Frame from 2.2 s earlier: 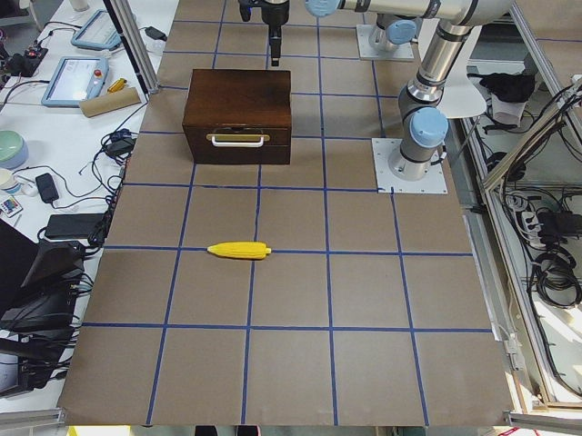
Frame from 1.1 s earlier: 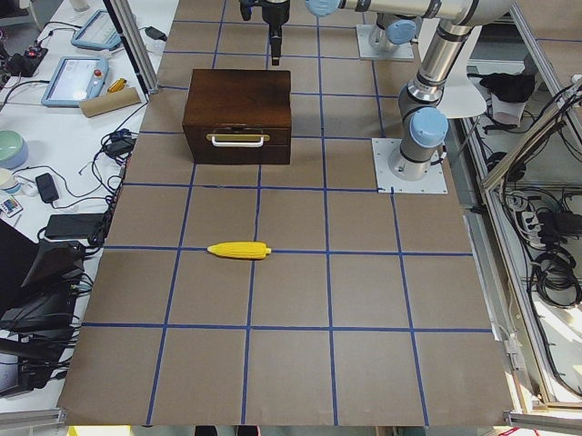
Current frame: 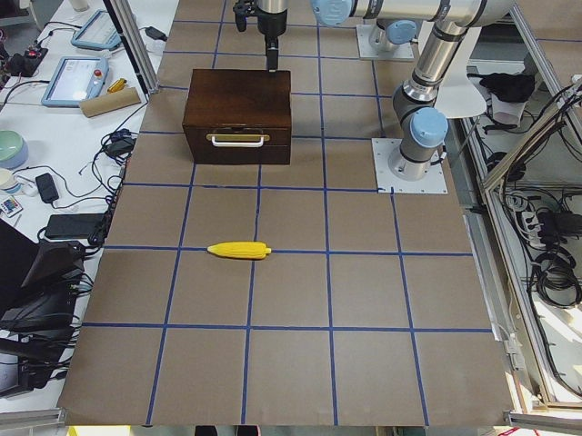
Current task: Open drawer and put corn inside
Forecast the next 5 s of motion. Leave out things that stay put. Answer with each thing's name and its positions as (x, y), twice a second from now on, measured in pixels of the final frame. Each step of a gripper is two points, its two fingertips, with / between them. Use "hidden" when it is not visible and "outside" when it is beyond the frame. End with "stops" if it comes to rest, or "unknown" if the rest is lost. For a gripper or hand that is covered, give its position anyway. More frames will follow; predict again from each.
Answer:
robot's left gripper: (272, 74)/(271, 55) (268, 113)/(266, 91) (263, 147)/(263, 123) (250, 176)/(250, 152) (245, 182)/(245, 158) (241, 167)/(242, 142) (240, 162)/(241, 138) (240, 166)/(241, 142) (241, 170)/(241, 146) (240, 173)/(241, 148) (241, 178)/(240, 153)

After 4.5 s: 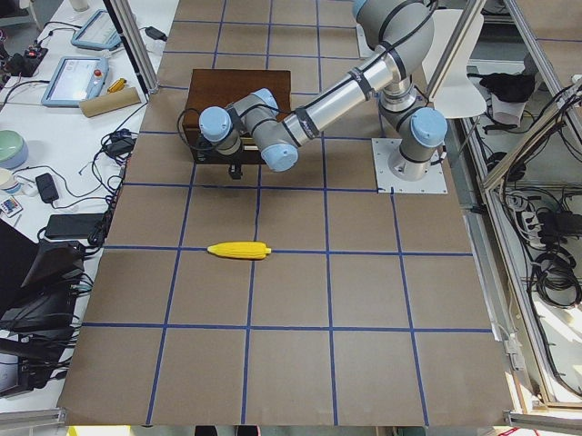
wooden drawer with white handle: (237, 134) (237, 138) (237, 143) (237, 149) (236, 154) stops
robot's left gripper: (240, 173)/(241, 148) (241, 178)/(240, 153) (242, 188)/(241, 163) (242, 196)/(242, 170) (243, 203)/(243, 176) (244, 205)/(243, 179) (242, 202)/(241, 176) (237, 215)/(239, 189) (232, 237)/(236, 212) (233, 256)/(237, 231) (236, 262)/(240, 237)

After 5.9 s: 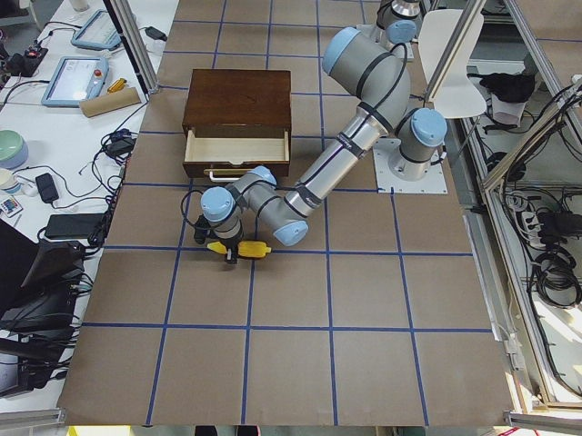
yellow corn cob: (239, 249) (239, 245) (239, 240) (238, 227) (235, 188) (232, 149) (233, 139) (235, 137) (235, 145) (234, 156) (234, 156)
robot's left gripper: (237, 257)/(239, 245) (238, 252)/(238, 250) (238, 251)/(238, 250) (238, 238)/(239, 236) (235, 194)/(235, 193) (232, 157)/(233, 156) (235, 144)/(235, 143) (235, 149)/(235, 140) (233, 152)/(235, 130) (240, 131)/(240, 108) (257, 88)/(256, 67)

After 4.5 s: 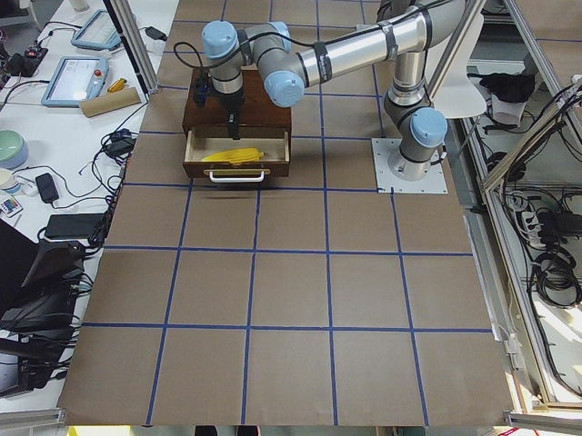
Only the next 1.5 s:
robot's left gripper: (240, 129)/(241, 106) (258, 86)/(257, 66) (271, 70)/(271, 50) (275, 69)/(275, 49)

